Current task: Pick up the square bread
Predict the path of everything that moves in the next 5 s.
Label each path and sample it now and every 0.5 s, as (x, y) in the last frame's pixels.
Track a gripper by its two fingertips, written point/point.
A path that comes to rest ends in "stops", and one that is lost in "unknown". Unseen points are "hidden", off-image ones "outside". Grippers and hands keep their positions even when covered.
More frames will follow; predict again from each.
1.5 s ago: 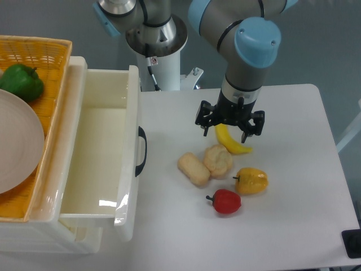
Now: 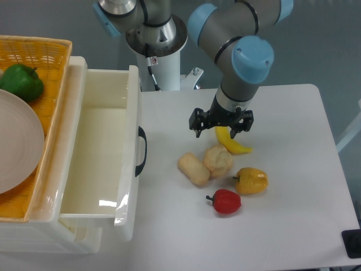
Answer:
square bread: (193, 169) (193, 169) (193, 169) (193, 169) (193, 169) (193, 169) (193, 169) (193, 169) (191, 171) (192, 173) (199, 177)
gripper: (229, 135)/(197, 134) (223, 139)/(193, 143) (212, 142)/(184, 146) (208, 155)/(180, 160) (211, 158)/(184, 166) (206, 156)/(181, 166) (203, 161)/(177, 172) (199, 161)/(174, 171) (196, 163)/(171, 173) (194, 166)/(178, 172) (194, 171)/(189, 173)

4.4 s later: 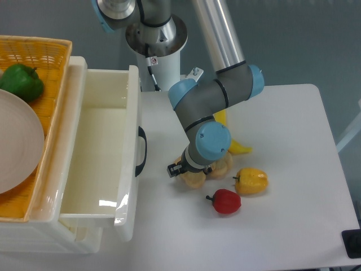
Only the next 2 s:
square bread: (190, 172) (197, 176) (205, 177) (212, 171) (216, 163)
gripper: (194, 165)/(176, 173) (191, 170)/(186, 172) (204, 174)/(199, 176) (213, 164)/(207, 164) (220, 150)/(214, 149)

